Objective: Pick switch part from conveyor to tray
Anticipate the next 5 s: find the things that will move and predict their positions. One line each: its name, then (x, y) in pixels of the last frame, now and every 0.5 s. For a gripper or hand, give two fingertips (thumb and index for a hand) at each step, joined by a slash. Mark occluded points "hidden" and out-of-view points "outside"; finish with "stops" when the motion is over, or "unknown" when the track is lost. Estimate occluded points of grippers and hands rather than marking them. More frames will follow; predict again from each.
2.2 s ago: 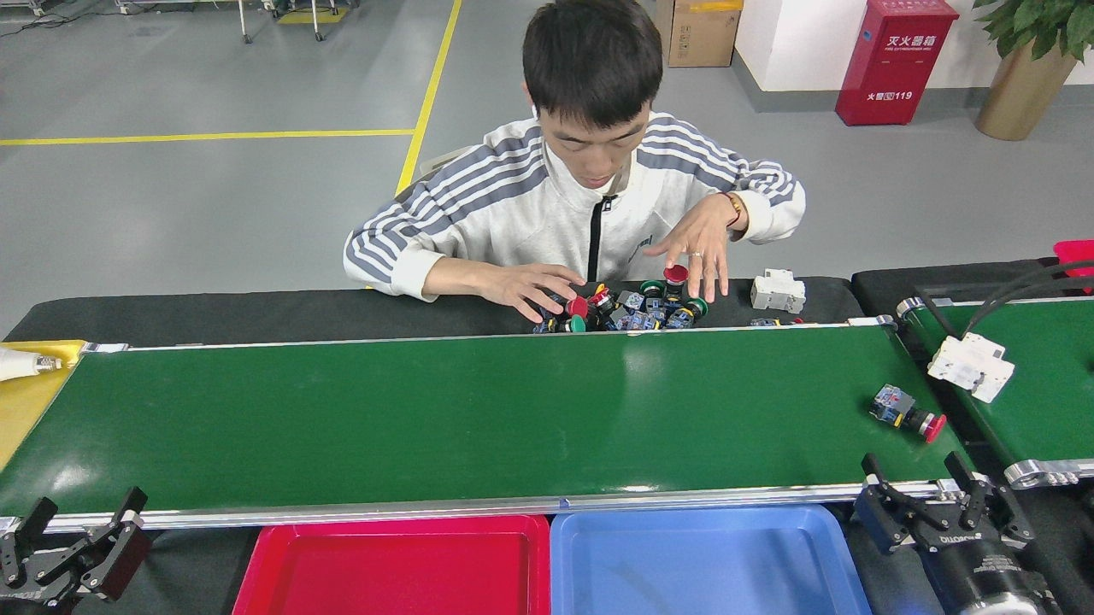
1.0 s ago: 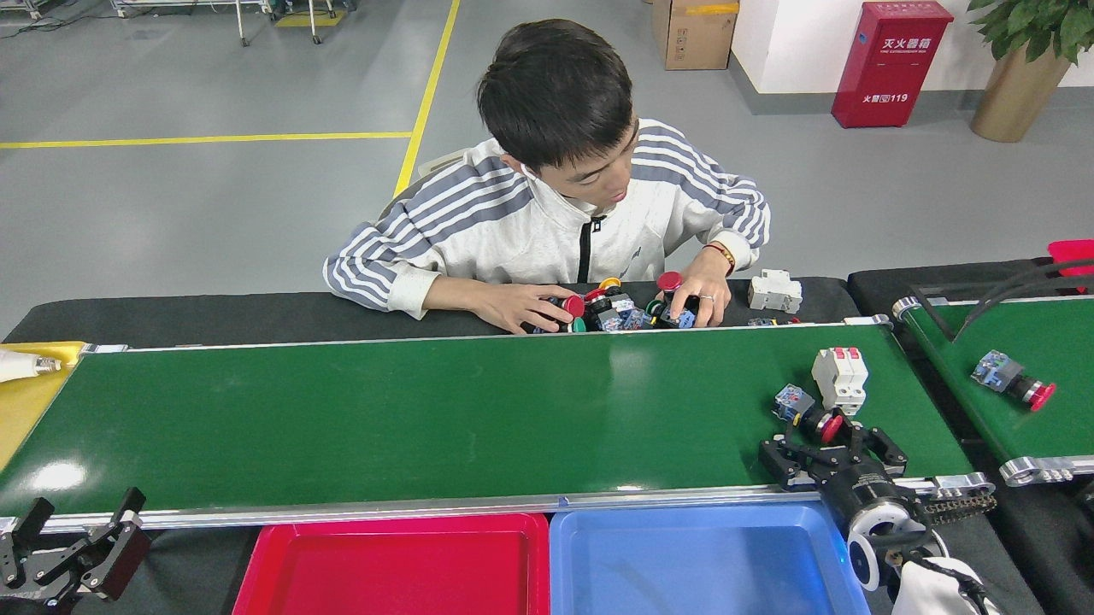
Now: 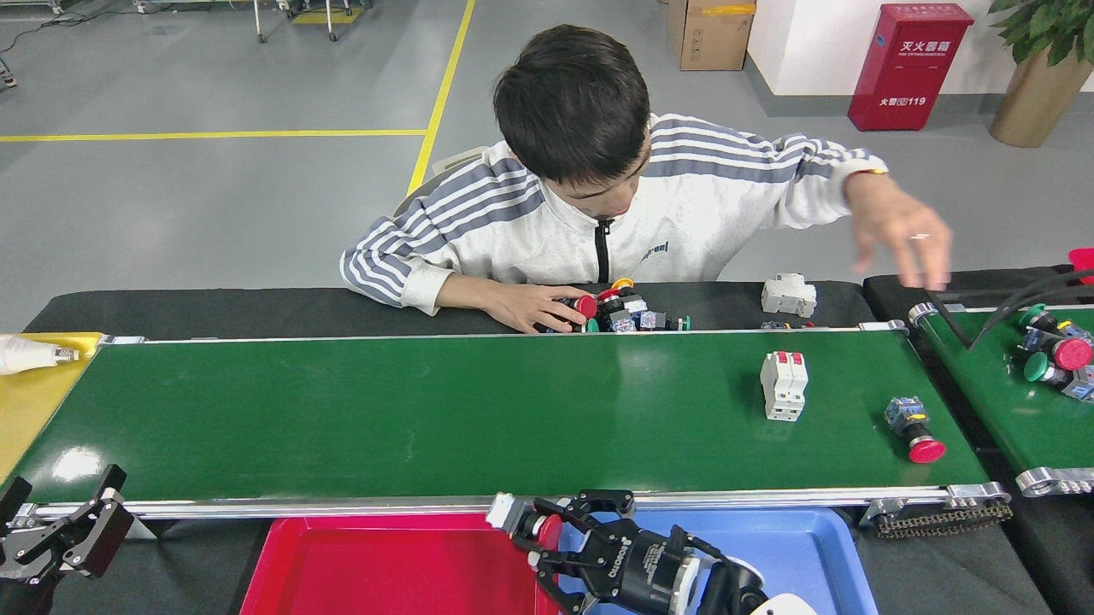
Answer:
red push-button switch: (523, 521) (441, 612) (442, 611) (444, 610) (443, 610) (437, 612) (437, 612) (442, 611) (446, 610) (439, 611) (428, 613)
white circuit breaker: (783, 384) (747, 386) (712, 386) (678, 387) (655, 406) (695, 500) (723, 577) hidden (737, 580) stops
red push-button switch: (914, 429) (877, 430) (839, 431) (806, 434) (766, 434) (724, 432) (685, 433) (655, 434) (597, 457) (494, 536) (473, 584)
red push-button switch: (1060, 347) (1020, 352) (961, 361) (880, 393) (841, 392) (800, 389) (763, 389) (733, 393) (703, 395) (661, 395) (619, 395)
green push-button switch: (1060, 376) (1017, 378) (955, 393) (893, 434) (853, 434) (811, 432) (773, 432) (741, 435) (707, 437) (662, 437) (619, 438)
green push-button switch: (1051, 328) (1030, 341) (1020, 357) (998, 380) (927, 401) (870, 401) (834, 401) (804, 406) (772, 408) (729, 406) (687, 405)
yellow push-button switch: (627, 297) (630, 299) (742, 302) (1044, 311) (1084, 381) (1043, 383) (985, 395) (931, 428) (904, 432) (862, 431) (818, 429)
green push-button switch: (663, 321) (660, 321) (756, 312) (1051, 285) hidden (1067, 369) (1018, 371) (967, 390) (923, 418) (879, 416) (835, 414)
red push-button switch: (573, 311) (567, 313) (568, 313) (574, 314) (575, 314) (583, 314) (732, 311) (1061, 332) (1042, 410) (949, 427) (885, 430)
green push-button switch: hidden hidden hidden hidden hidden hidden hidden (1074, 310) (1062, 372) (1001, 386) (933, 409)
red push-button switch: (615, 311) (612, 311) (618, 311) (621, 313) (617, 312) (607, 309) (753, 304) (1087, 297) hidden (1054, 342) (1021, 347)
white circuit breaker: (788, 296) (788, 296) (791, 296) (795, 297) (793, 296) (785, 293) (784, 293) (792, 296) (796, 298) (789, 295) (845, 265)
red push-button switch: (785, 326) (785, 326) (788, 327) (791, 328) (789, 327) (781, 325) (780, 325) (789, 327) (793, 326) (785, 312) (844, 261)
green push-button switch: (574, 326) (571, 326) (572, 327) (578, 328) (572, 327) (550, 324) (542, 326) (558, 323) stops
hand on the left: (561, 299)/(590, 296) (555, 299)/(583, 297) (555, 299)/(584, 299) (561, 301)/(590, 299) (558, 299)/(588, 299) (544, 298)/(570, 299) (533, 303)/(557, 312) (551, 305)/(577, 313) stops
hand on the right: (862, 268)/(908, 285) (611, 287)/(625, 328) (733, 294)/(751, 323) (995, 304)/(1077, 309) (915, 308)/(944, 325) (592, 295)/(586, 318) (706, 302)/(739, 325) (1012, 296)/(1058, 311) (929, 295)/(968, 301) (758, 317)/(797, 317) (820, 269)/(855, 266)
robot's left gripper: (31, 484)/(119, 475) (34, 489)/(123, 481) (63, 490)/(147, 488) (58, 492)/(143, 489) (57, 494)/(142, 490) (54, 501)/(139, 495) (59, 498)/(143, 492) stops
robot's right gripper: (556, 493)/(516, 561) (781, 483)/(719, 498) (818, 435)/(746, 437) (693, 384)/(632, 393) (643, 384)/(643, 384) (760, 492)/(701, 533) (761, 464)/(689, 477) (680, 432)/(638, 436) (607, 433)/(606, 433) (533, 485)/(481, 547) (796, 464)/(721, 461)

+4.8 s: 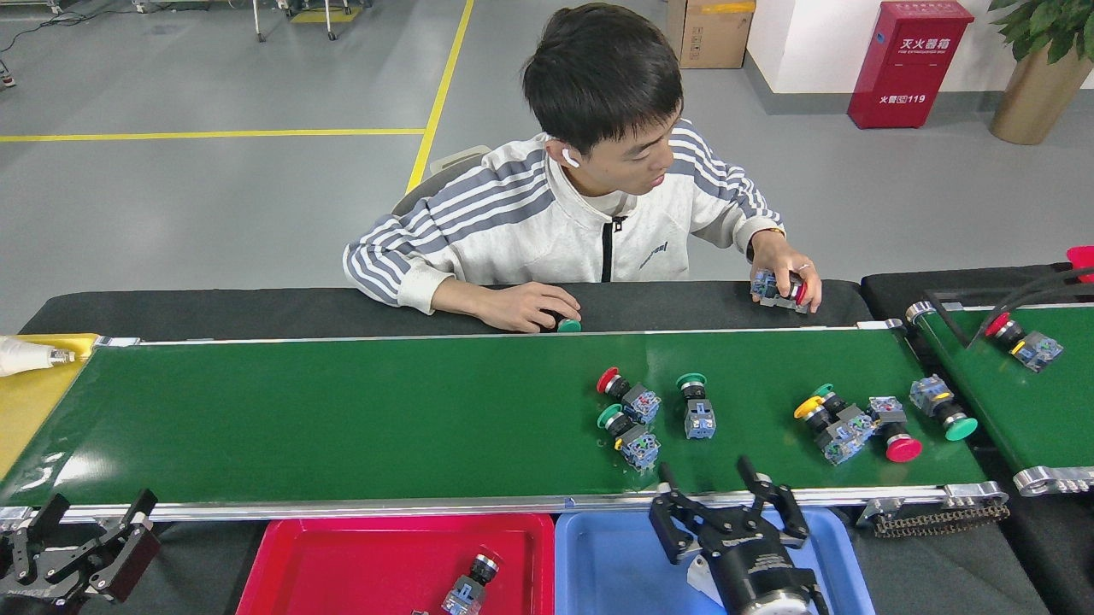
red push-button switch: (629, 395) (597, 396) (568, 396) (532, 396) (492, 398) (448, 400) (413, 400) (383, 399) (368, 395) (374, 396) (348, 398)
green push-button switch: (629, 437) (595, 439) (559, 431) (522, 429) (479, 430) (433, 433) (395, 433) (364, 431) (346, 424) (334, 437) (356, 527)
green push-button switch: (696, 405) (665, 407) (634, 407) (585, 420) (483, 531) (453, 546) (453, 545) (458, 543) (468, 538) stops
yellow push-button switch: (827, 429) (795, 431) (764, 434) (729, 436) (689, 434) (642, 432) (604, 432) (559, 422) (529, 410) (488, 414) (445, 419)
green push-button switch: (844, 413) (813, 417) (782, 419) (748, 420) (709, 420) (664, 419) (626, 419) (593, 418) (574, 417) (536, 454) (484, 601)
red push-button switch: (894, 429) (864, 434) (832, 437) (796, 437) (757, 437) (710, 434) (672, 434) (638, 433) (606, 423) (571, 455) (527, 600)
green push-button switch: (942, 407) (913, 415) (883, 420) (850, 422) (812, 421) (767, 417) (728, 417) (697, 418) (678, 417) (644, 419) (607, 418)
red push-button switch: (1022, 340) (1016, 365) (997, 387) (931, 418) (884, 422) (837, 419) (800, 419) (767, 420) (745, 422) (709, 424) (672, 424)
white circuit breaker: (783, 284) (984, 228) (1065, 341) (1072, 383) (1030, 384) (967, 387) (932, 395) (904, 402) (883, 407) (851, 408) (816, 410)
red push-button switch: (779, 290) (986, 198) hidden hidden (1082, 371) (1033, 366) (997, 373) (972, 403) (947, 412) (899, 413) (864, 413)
green push-button switch: (559, 321) (566, 325) (572, 326) (584, 322) (667, 307) (1033, 356) (1061, 374) (1023, 383) (997, 397) (947, 410) (912, 411)
hand on the left: (552, 302)/(579, 307) (561, 306)/(592, 314) (569, 307)/(599, 317) (575, 303)/(605, 309) (582, 294)/(611, 297) (570, 298)/(599, 303) (580, 297)/(609, 307) (652, 230)/(685, 240) (677, 227)/(711, 234) outside (551, 264)/(563, 276)
hand on the right: (756, 294)/(785, 294) (961, 214)/(1009, 205) outside (1043, 284)/(1073, 304) (726, 304)/(751, 316) (998, 309)/(1037, 344) (783, 277)/(801, 290) (655, 185)/(678, 194) (669, 222)/(703, 233) (648, 238)/(676, 234) (612, 214)/(637, 218)
robot's left gripper: (65, 501)/(148, 497) (75, 487)/(156, 483) (87, 478)/(165, 475) (88, 475)/(166, 471) (122, 461)/(197, 462) (274, 445)/(343, 463) (341, 447)/(406, 467) (329, 435)/(392, 450) (324, 414)/(384, 425) (336, 427)/(349, 429) (343, 508)/(391, 553)
robot's right gripper: (751, 464)/(679, 468) (758, 429)/(685, 431) (656, 405)/(617, 409) (593, 414)/(592, 414) (524, 495)/(464, 552) (762, 473)/(689, 477) (706, 444)/(636, 452) (650, 434)/(584, 448) (590, 416)/(586, 417) (552, 458)/(546, 461) (572, 499)/(514, 556)

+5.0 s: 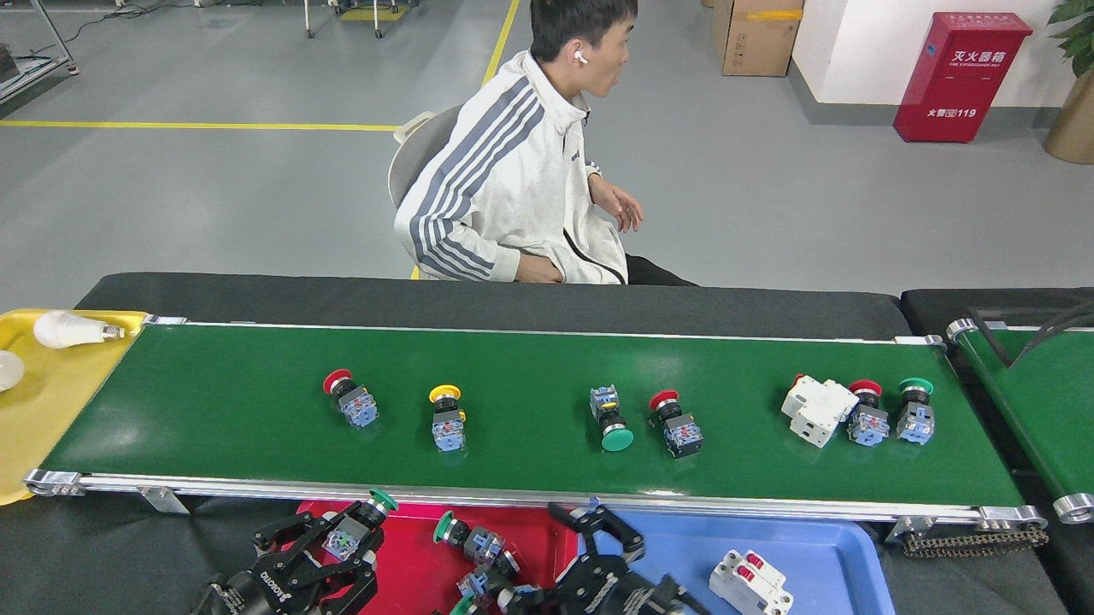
white circuit breaker: (750, 584) (744, 583) (747, 584) (742, 583) (734, 581) (736, 581) (740, 581) (742, 581) (739, 581) (717, 574) (702, 569)
red push-button switch: (487, 583) (489, 581) (494, 579) (490, 578) (483, 577) (484, 578) (487, 580) (490, 584) (489, 584) (471, 587) (458, 589)
red push-button switch: (350, 398) (307, 403) (279, 398) (239, 400) (192, 404) (208, 417) (350, 507) (387, 582) (382, 576) (359, 584) (345, 590)
green push-button switch: (356, 526) (364, 545) (369, 543) (365, 543) (358, 545) (361, 545) (362, 545) (362, 545) (358, 545) (335, 557) (319, 565)
green push-button switch: (470, 538) (458, 540) (463, 538) (459, 537) (452, 536) (454, 537) (459, 540) (470, 541) (467, 540) (447, 548) (432, 552)
yellow push-button switch: (448, 419) (402, 420) (373, 417) (332, 418) (285, 420) (279, 430) (411, 532) (400, 612) (397, 612) (383, 613) hidden
green push-button switch: (484, 601) hidden (472, 613) (466, 613) (459, 613) (462, 613) (465, 613) (466, 613) (464, 613) hidden hidden
green push-button switch: (610, 419) (566, 417) (536, 415) (493, 415) (445, 415) (415, 416) (381, 420) (346, 420) (306, 422) (240, 435) (182, 450)
red push-button switch: (675, 424) (631, 422) (599, 420) (558, 417) (510, 417) (478, 417) (439, 419) (406, 419) (366, 420) (302, 431) (246, 438)
white circuit breaker: (819, 410) (773, 405) (744, 405) (701, 402) (655, 394) (643, 405) (658, 549) (650, 598) (650, 598) (631, 596) (618, 593)
red push-button switch: (867, 413) (821, 408) (792, 408) (755, 401) (712, 381) (688, 378) (649, 381) (618, 383) (579, 381) (520, 382) (467, 387)
green push-button switch: (914, 412) (871, 405) (840, 406) (796, 402) (746, 397) (718, 397) (678, 400) (645, 401) (605, 400) (545, 400) (491, 404)
hand on the left: (550, 268)/(562, 280) (564, 204)/(577, 211) (570, 186)/(598, 198) (560, 189)/(589, 198) (546, 193)/(576, 200) (546, 193)/(576, 200) (551, 190)/(580, 198) (558, 193)/(582, 200) (546, 193)/(577, 200) (513, 194)/(544, 200) (488, 196)/(519, 203)
hand on the right: (615, 215)/(641, 217) (565, 202)/(579, 228) (600, 168)/(600, 196) (594, 167)/(591, 195) (582, 171)/(577, 196) (579, 173)/(578, 198) (578, 178)/(580, 198) (578, 176)/(582, 198) (578, 175)/(577, 198) (553, 176)/(550, 199) (525, 182)/(524, 203)
robot's left gripper: (342, 507)/(391, 552) (214, 477)/(286, 486) (207, 442)/(279, 442) (218, 411)/(286, 407) (187, 412)/(226, 402) (210, 414)/(227, 410) (323, 499)/(375, 538) (309, 493)/(365, 527) (189, 508)/(264, 506) (177, 493)/(253, 490) (153, 473)/(228, 463)
robot's right gripper: (556, 508)/(499, 568) (864, 487)/(788, 482) (787, 419)/(715, 418) (737, 413)/(670, 417) (664, 386)/(653, 388) (642, 373)/(641, 374) (696, 520)/(634, 563) (766, 487)/(694, 494) (855, 483)/(776, 481) (881, 467)/(800, 467) (888, 465)/(807, 470)

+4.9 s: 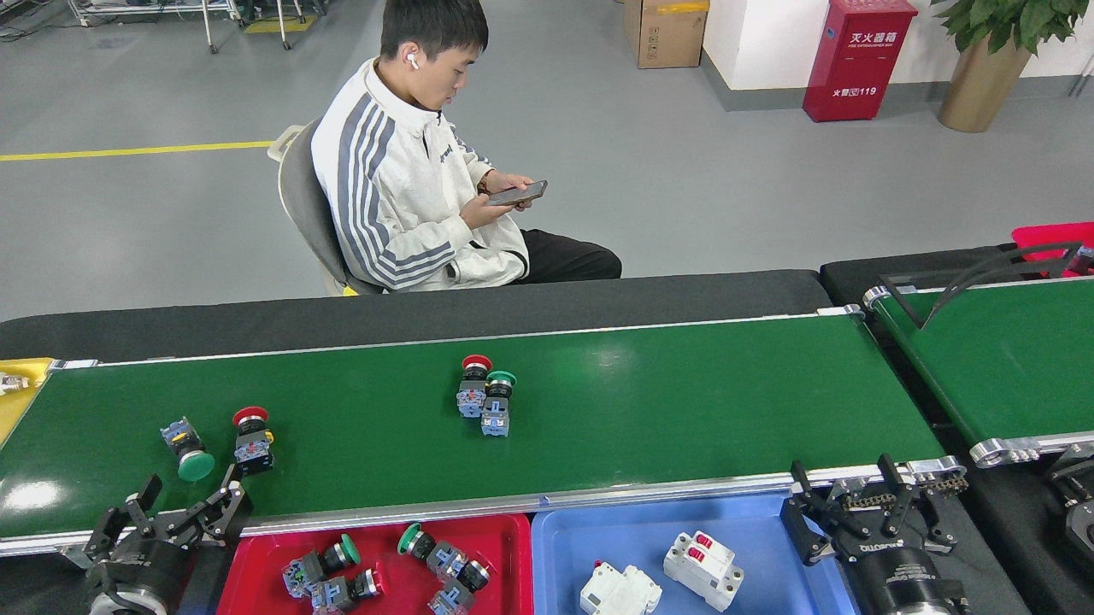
white circuit breaker: (703, 569) (699, 567) (703, 568) (723, 575) (739, 580) (738, 580) (727, 576) (715, 572) (717, 572) (735, 579) (750, 584)
red push-button switch: (458, 589) (455, 589) (458, 589) (477, 586) (490, 583) (489, 584) (480, 584) (470, 585) (472, 585) (489, 581) (504, 577)
red push-button switch: (345, 589) (342, 591) (346, 590) (369, 582) (387, 576) (386, 577) (375, 581) (364, 585) (367, 583) (386, 575) (403, 567)
green push-button switch: (320, 565) (316, 565) (320, 565) (345, 555) (362, 546) (360, 547) (349, 554) (337, 559) (340, 558) (359, 550) (376, 543)
green push-button switch: (432, 552) (429, 552) (433, 552) (453, 545) (468, 539) (467, 540) (457, 544) (445, 546) (447, 545) (466, 539) (482, 535)
green push-button switch: (188, 449) (147, 455) (204, 470) (286, 539) (319, 598) (314, 613) hidden hidden hidden hidden hidden
red push-button switch: (251, 439) (216, 430) (222, 417) (232, 400) (220, 389) (181, 390) (129, 400) (74, 411) (41, 412) (41, 404) (55, 396)
white circuit breaker: (619, 593) (616, 593) (619, 593) (637, 595) (651, 597) (650, 597) (641, 595) (631, 593) (633, 593) (649, 595) (663, 598)
red push-button switch: (473, 386) (431, 390) (399, 392) (391, 387) (374, 381) (336, 381) (287, 388) (232, 395) (220, 397) (292, 445) (373, 506)
green push-button switch: (497, 403) (455, 407) (422, 409) (411, 405) (392, 400) (353, 401) (303, 407) (250, 410) (238, 411) (299, 468) (367, 540)
hand on the left: (489, 196)/(520, 203) (484, 196)/(516, 203) (487, 196)/(520, 206) (518, 193)/(547, 204) (543, 191)/(570, 201) (546, 192)/(570, 200) (528, 194)/(554, 202) (509, 195)/(537, 203) (517, 197)/(540, 204) (549, 197)/(567, 206) (573, 196)/(591, 207)
hand on the right: (525, 183)/(525, 203) (523, 176)/(521, 202) (522, 181)/(521, 204) (543, 175)/(548, 201) (560, 170)/(568, 197) (560, 172)/(566, 197) (548, 175)/(550, 199) (529, 176)/(534, 201) (529, 177)/(536, 202) (556, 178)/(564, 202) (583, 178)/(590, 203)
robot's left gripper: (160, 477)/(234, 469) (113, 454)/(170, 441) (161, 454)/(169, 453) (297, 506)/(349, 544) (201, 482)/(273, 487) (265, 427)/(332, 441) (250, 423)/(316, 428) (201, 413)/(270, 406) (200, 405)/(227, 400) (305, 413)/(340, 423) (333, 501)/(383, 549)
robot's right gripper: (885, 463)/(805, 468) (888, 468)/(808, 473) (904, 460)/(822, 464) (964, 453)/(877, 452) (1015, 447)/(921, 443) (1031, 447)/(936, 441) (1031, 439)/(936, 435) (1017, 420)/(923, 419) (1004, 418)/(912, 421) (1045, 421)/(948, 420) (1077, 426)/(976, 421)

